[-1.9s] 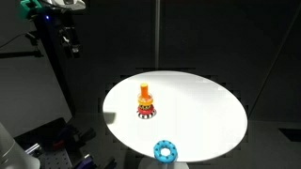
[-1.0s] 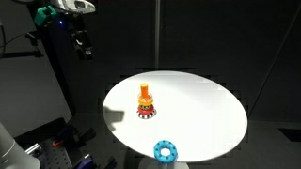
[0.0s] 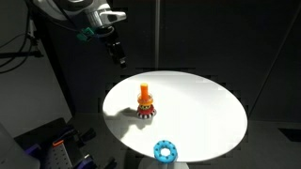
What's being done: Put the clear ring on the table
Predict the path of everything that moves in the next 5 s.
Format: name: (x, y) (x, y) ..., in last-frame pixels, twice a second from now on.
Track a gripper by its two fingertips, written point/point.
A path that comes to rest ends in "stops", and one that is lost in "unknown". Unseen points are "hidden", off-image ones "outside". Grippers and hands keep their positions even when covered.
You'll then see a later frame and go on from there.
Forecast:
gripper: (124, 69)/(118, 65) (132, 71)/(125, 67) (132, 73)/(126, 69) (138, 82)/(131, 76) (142, 89)/(135, 82) (141, 95)/(135, 88) (141, 100)/(136, 92) (143, 102)/(138, 94) (144, 102)/(139, 94) stops

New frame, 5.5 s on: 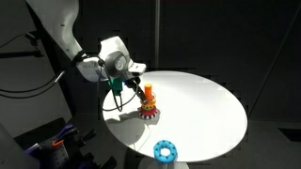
clear ring: (149, 97) (151, 97) (153, 98) (154, 99) stops
ring stacking toy with orange post: (148, 103) (151, 103) (153, 103) stops
gripper: (146, 105)/(142, 99) (145, 102)/(144, 101) (147, 102)/(144, 99) (150, 100)/(144, 93) (153, 98)/(147, 91) (155, 97)/(149, 90) (156, 99)/(150, 92) (155, 101)/(149, 94) (155, 102)/(149, 95) (155, 103)/(149, 96) (156, 104)/(150, 97)

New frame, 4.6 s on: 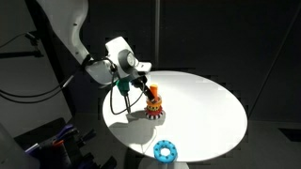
clear ring: (154, 99) (156, 100) (156, 100) (157, 100) (158, 97) (159, 90) (156, 83) (149, 79) (142, 87) (138, 98) (137, 106)
gripper: (155, 103)/(149, 96) (157, 104)/(151, 97) (158, 105)/(152, 98) (158, 105)/(153, 98) (159, 103)/(153, 96) (160, 96)/(155, 89) (157, 88)/(152, 81) (150, 84)/(145, 78) (142, 93)/(137, 86) (137, 102)/(133, 96) (136, 110)/(131, 103)

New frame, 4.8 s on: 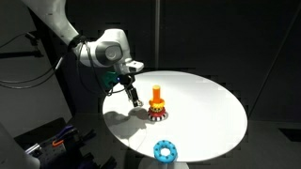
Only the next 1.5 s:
clear ring: (136, 103) (137, 112) (139, 119) (142, 127)
gripper: (136, 107)/(131, 100) (136, 115)/(131, 108) (136, 119)/(131, 111) (137, 118)/(132, 111)

